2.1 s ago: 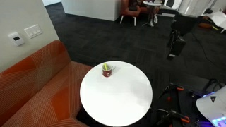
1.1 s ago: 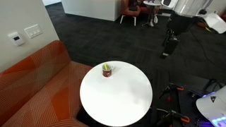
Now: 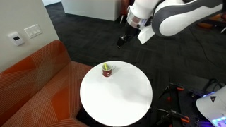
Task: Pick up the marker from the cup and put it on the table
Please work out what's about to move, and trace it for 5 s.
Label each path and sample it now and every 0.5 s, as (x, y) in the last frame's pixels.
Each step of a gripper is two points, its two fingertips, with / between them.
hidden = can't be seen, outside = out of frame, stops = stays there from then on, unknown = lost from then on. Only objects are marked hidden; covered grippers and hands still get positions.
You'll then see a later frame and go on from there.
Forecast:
gripper: (127, 42)/(119, 48) (124, 47)/(115, 52) (123, 47)/(114, 52) (117, 52)/(107, 56) (114, 54)/(105, 59) (113, 57)/(104, 61) (111, 58)/(103, 62) (110, 59)/(103, 63) (109, 61)/(103, 63) stops

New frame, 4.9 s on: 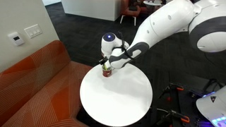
yellow marker: (107, 69) (107, 69) (107, 69) (108, 68) (108, 68) (106, 67) (105, 63) (107, 62) (111, 67) (116, 72) (113, 82)
gripper: (108, 62)/(103, 64) (108, 62)/(104, 65) (108, 63)/(104, 65) (106, 63)/(105, 64) (106, 63)/(104, 64) (104, 59)/(102, 61) (104, 55)/(102, 56) (104, 52)/(102, 53) (107, 58)/(105, 60) (113, 63)/(111, 65) (108, 75)/(106, 77)

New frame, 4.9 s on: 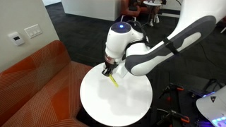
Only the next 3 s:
yellow marker: (113, 80) (107, 93) (106, 99) stops
gripper: (109, 73)/(107, 75) (103, 85)/(101, 87) (101, 93)/(99, 95) (103, 93)/(101, 95) (103, 93)/(101, 94) (103, 89)/(97, 96) (99, 85)/(89, 92)

